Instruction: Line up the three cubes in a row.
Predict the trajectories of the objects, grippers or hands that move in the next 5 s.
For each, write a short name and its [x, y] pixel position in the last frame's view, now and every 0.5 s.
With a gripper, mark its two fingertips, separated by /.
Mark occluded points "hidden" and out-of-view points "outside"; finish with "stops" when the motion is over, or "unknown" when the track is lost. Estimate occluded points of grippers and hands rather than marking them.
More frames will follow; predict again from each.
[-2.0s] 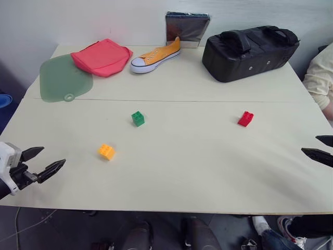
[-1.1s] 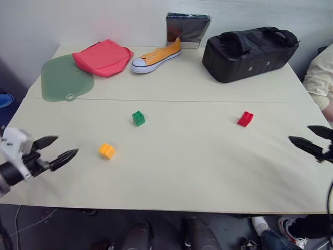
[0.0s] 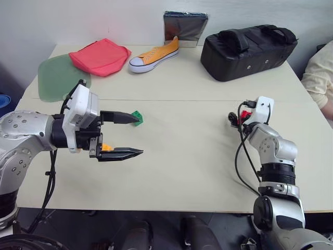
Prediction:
red cube: [244, 118] [241, 115] [231, 139] [221, 159] [213, 174] [214, 175] [217, 176] [216, 176] [217, 175] stops
green cube: [137, 118] [137, 118] [137, 118] [137, 118] [137, 118] [139, 118] [142, 117] [140, 118] [142, 117] [144, 115] [158, 140]
yellow cube: [107, 152] [107, 152] [107, 152] hidden hidden [108, 151] [110, 149] [108, 150] [109, 149] [110, 147] [113, 147]
left gripper: [140, 120]/[144, 151] [143, 124]/[145, 155] [149, 135]/[147, 167] [153, 139]/[148, 171] [154, 144]/[148, 176] [99, 161]/[111, 182] [71, 151]/[91, 167] [117, 108]/[131, 125] [133, 105]/[145, 118] [143, 108]/[150, 117] [162, 132]/[165, 147]
right gripper: [248, 115]/[231, 114] [238, 111]/[228, 117] [223, 135]/[221, 148] [212, 152]/[213, 172] [209, 165]/[211, 190] [233, 131]/[237, 159] [221, 123]/[226, 150] [216, 121]/[217, 149] [215, 119]/[213, 147] [215, 117]/[212, 145] [221, 143]/[223, 173]

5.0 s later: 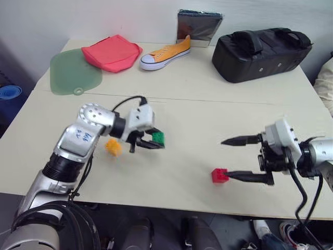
green cube: [158, 140] [176, 168] [181, 173] stops
yellow cube: [113, 147] [112, 146] [112, 146] [112, 146] [112, 147] [110, 148] [110, 148] [109, 149] [111, 146] [123, 145] [144, 171]
left gripper: [162, 132]/[165, 147] [178, 162]/[181, 175] [182, 165]/[185, 183] [185, 163]/[186, 186] [165, 157]/[170, 181] [107, 158]/[120, 178] [58, 158]/[78, 175] [90, 142]/[106, 156] [109, 141]/[121, 149] [124, 139]/[133, 150] [148, 164]/[150, 179]
right gripper: [221, 143]/[223, 173] [227, 158]/[234, 192] [227, 157]/[234, 191] [227, 155]/[233, 188] [224, 148]/[229, 180] [216, 134]/[222, 164] [209, 123]/[215, 152] [205, 121]/[210, 151] [204, 124]/[209, 154] [208, 137]/[214, 167] [214, 147]/[220, 179]

